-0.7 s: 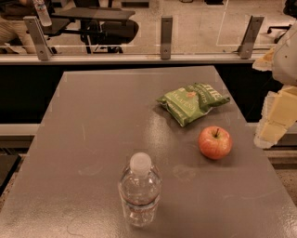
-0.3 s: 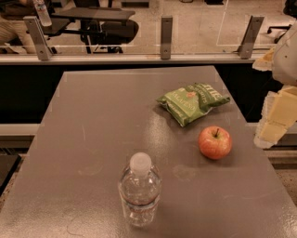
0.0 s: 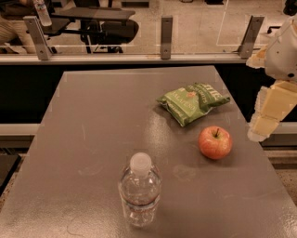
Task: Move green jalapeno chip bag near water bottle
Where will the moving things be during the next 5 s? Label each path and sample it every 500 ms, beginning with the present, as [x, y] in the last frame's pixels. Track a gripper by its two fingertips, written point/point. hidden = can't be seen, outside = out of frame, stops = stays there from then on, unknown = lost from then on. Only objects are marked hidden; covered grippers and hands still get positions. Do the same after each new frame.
green jalapeno chip bag: [192, 103] [192, 103] [192, 103] [192, 103] [192, 103] [192, 103] [190, 103] [185, 105] [171, 102] [155, 103] [141, 118]
robot gripper: [253, 138]/[247, 63] [238, 120]/[236, 55] [225, 108]/[226, 52] [215, 104]/[217, 54] [208, 109]/[209, 64] [203, 111]/[202, 73] [198, 109]/[194, 86] [192, 102]/[187, 91] [179, 97]/[174, 87] [165, 98]/[158, 88] [152, 110]/[144, 99]

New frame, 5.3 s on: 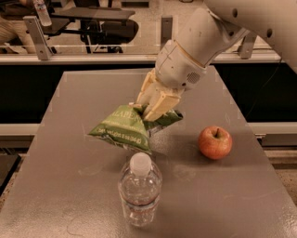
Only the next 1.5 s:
green jalapeno chip bag: [135, 127] [129, 136] [128, 141] [130, 144]
robot gripper: [146, 119]/[137, 107] [140, 128]/[131, 116] [143, 140]/[126, 111] [148, 148]/[123, 103]

